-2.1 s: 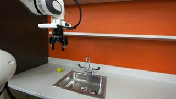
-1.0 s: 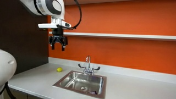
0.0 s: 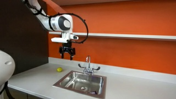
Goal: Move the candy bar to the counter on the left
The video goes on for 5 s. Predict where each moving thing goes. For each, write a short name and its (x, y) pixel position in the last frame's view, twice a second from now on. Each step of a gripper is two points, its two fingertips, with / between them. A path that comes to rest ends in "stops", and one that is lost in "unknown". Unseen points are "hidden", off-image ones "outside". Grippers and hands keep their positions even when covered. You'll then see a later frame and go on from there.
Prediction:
gripper: (71, 60)/(63, 58) (77, 66)/(70, 65) (81, 74)/(74, 72) (83, 80)/(76, 78) (85, 86)/(78, 83) (87, 90)/(80, 87) (88, 93)/(81, 89) (88, 93)/(81, 89) (88, 93)/(81, 90) (89, 94)/(82, 90) (90, 92)/(83, 89)

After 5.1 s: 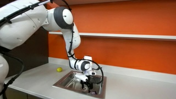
purple candy bar: (91, 94) (91, 94) (91, 94) (91, 94) (91, 94) (91, 94) (91, 94) (91, 94) (91, 93) (91, 90) (90, 86)
gripper: (89, 92)/(83, 89) (88, 93)/(83, 89) (88, 93)/(84, 88) (89, 95)/(85, 89) (90, 96)/(87, 90) (91, 97)/(88, 91) (91, 97)/(88, 92) (90, 96)/(89, 94) (90, 95)/(89, 93) (91, 92)/(90, 91) (92, 87)/(90, 86)

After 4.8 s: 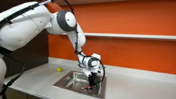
purple candy bar: (90, 88) (89, 83) (86, 78) (80, 75) (73, 72) (65, 69) (61, 71) (58, 73) (54, 76) (54, 77) (54, 78)
gripper: (92, 89)/(90, 88) (91, 85)/(90, 83) (87, 80)/(86, 79) (81, 76)/(79, 75) (74, 71)/(71, 71) (66, 69)/(64, 70) (61, 70)/(58, 71) (58, 73)/(55, 73) (56, 76)/(53, 76) (56, 77)/(53, 78) (56, 78)/(53, 78)

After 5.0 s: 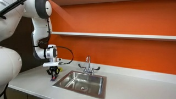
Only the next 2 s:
gripper: (56, 78)/(53, 78) (60, 76)/(53, 77) (66, 73)/(58, 74) (70, 74)/(62, 74) (72, 79)/(64, 78)

